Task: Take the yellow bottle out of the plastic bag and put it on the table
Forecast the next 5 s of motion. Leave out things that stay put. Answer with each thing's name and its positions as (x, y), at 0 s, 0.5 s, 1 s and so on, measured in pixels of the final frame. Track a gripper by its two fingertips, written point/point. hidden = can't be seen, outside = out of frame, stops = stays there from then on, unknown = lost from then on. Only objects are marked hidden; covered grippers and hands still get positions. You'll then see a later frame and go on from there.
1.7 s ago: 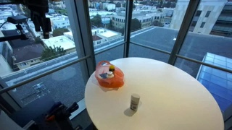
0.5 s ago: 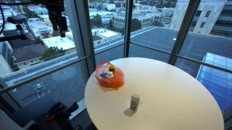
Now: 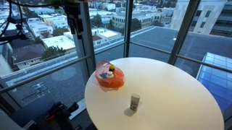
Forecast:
gripper: (79, 40)/(74, 35) (93, 47)/(88, 43) (102, 52)/(98, 48) (102, 53)/(98, 48) (106, 58)/(102, 54) (113, 66)/(108, 61) (115, 70)/(109, 65) (115, 71)/(109, 66) (115, 70)/(109, 65) (116, 70)/(110, 65) (116, 70)/(112, 67)

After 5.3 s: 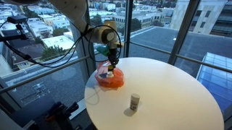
yellow-capped bottle: (111, 71) (112, 71) (112, 71) (112, 71) (112, 70) (113, 65) (122, 66) (132, 68) (137, 77) (136, 86) (136, 89)
gripper: (115, 68)/(113, 67) (115, 68)/(112, 66) (116, 69)/(110, 65) (114, 70)/(109, 67) (113, 70)/(110, 68) (113, 63)/(111, 61) (121, 59)/(119, 57) (133, 65)/(130, 62) (138, 75)/(136, 71) (137, 84)/(135, 80) (137, 87)/(135, 83)

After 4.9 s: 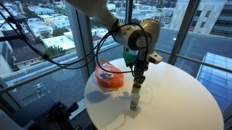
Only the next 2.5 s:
gripper: (137, 87)/(135, 82) (137, 88)/(136, 84) (137, 87)/(135, 80) (131, 78)/(127, 71) (126, 71)/(119, 65) (117, 64)/(109, 58)

